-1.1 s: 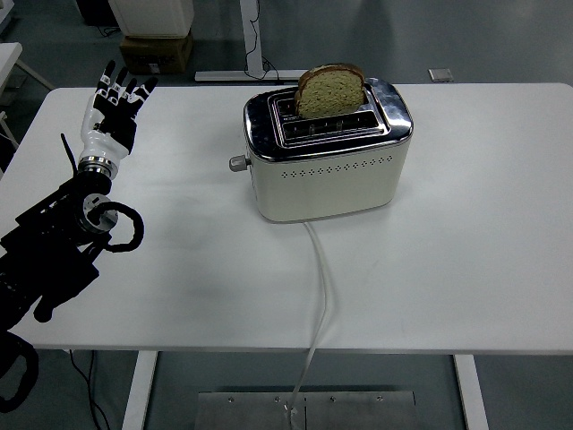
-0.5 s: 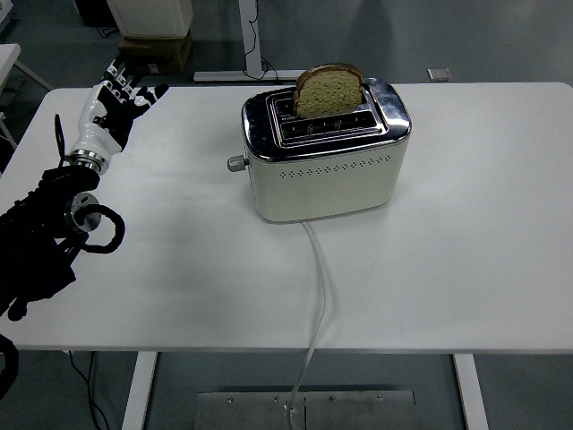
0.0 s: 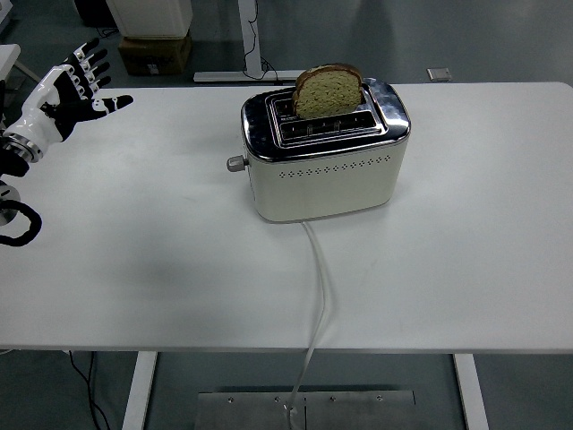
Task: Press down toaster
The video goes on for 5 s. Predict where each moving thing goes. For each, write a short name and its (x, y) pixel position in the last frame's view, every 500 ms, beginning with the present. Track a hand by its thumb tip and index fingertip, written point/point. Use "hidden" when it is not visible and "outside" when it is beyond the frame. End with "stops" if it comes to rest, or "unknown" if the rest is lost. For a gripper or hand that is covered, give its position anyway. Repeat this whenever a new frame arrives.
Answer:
left robot hand: (132, 99)/(98, 39) (124, 131)/(109, 57) (151, 169)/(164, 92) (153, 185)/(184, 109) (162, 197)/(198, 125) (169, 211)/(208, 140) (173, 222)/(215, 151) (179, 222)/(220, 152) (187, 225)/(227, 154) (189, 234)/(230, 165) (193, 238)/(234, 169)

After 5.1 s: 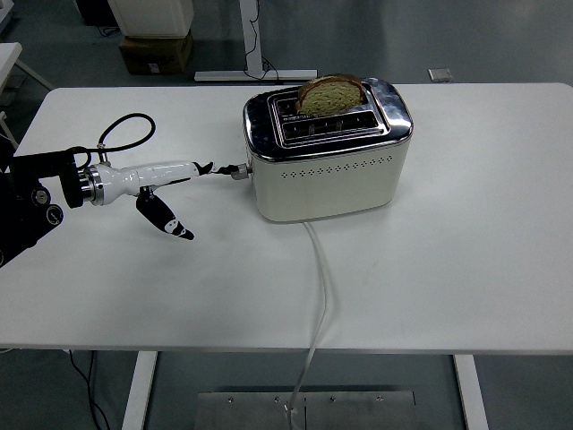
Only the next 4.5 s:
grey toaster lever: (239, 172) (241, 182) (241, 187) (240, 187) (239, 172) (238, 165) stops
slice of bread: (330, 106) (329, 118) (329, 121) (326, 119) (329, 107) (329, 98) stops
left robot hand: (193, 238)/(235, 170) (199, 249)/(237, 181) (200, 257)/(237, 189) (198, 259)/(236, 190) (196, 257)/(230, 190) (194, 250)/(225, 182) (163, 186)/(166, 118) (124, 107)/(92, 38) (112, 81)/(65, 39) (106, 81)/(58, 54)

